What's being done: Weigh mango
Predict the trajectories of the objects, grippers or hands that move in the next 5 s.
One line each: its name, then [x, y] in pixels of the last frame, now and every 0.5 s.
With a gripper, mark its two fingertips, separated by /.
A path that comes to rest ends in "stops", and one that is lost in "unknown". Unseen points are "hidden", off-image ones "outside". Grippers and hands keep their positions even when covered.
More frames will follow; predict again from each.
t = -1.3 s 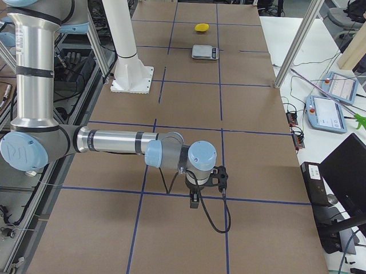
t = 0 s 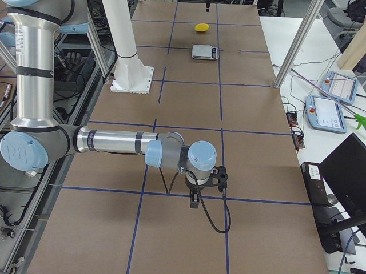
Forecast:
yellow mango: [202, 27] [202, 27] [202, 28] [203, 28] [203, 28] [201, 37] [199, 45] [198, 49] [200, 48] [202, 47] [203, 46]
right gripper: [207, 12]/[208, 9] [205, 21]/[206, 18] [204, 25]/[205, 22] [204, 27]/[204, 24] [204, 30]/[204, 27] [200, 39]/[201, 35] [198, 47]/[199, 43] [197, 51]/[198, 47] [199, 50]/[200, 46] [201, 49]/[202, 45] [204, 47]/[205, 43]

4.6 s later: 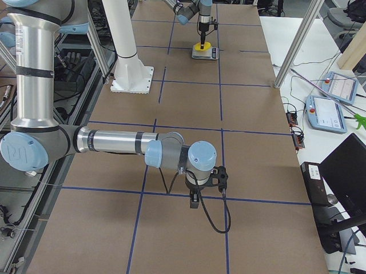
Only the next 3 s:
right gripper: [202, 49]/[202, 45] [205, 46]/[205, 42] [208, 38]/[208, 35] [208, 23]/[209, 20] outside outside outside

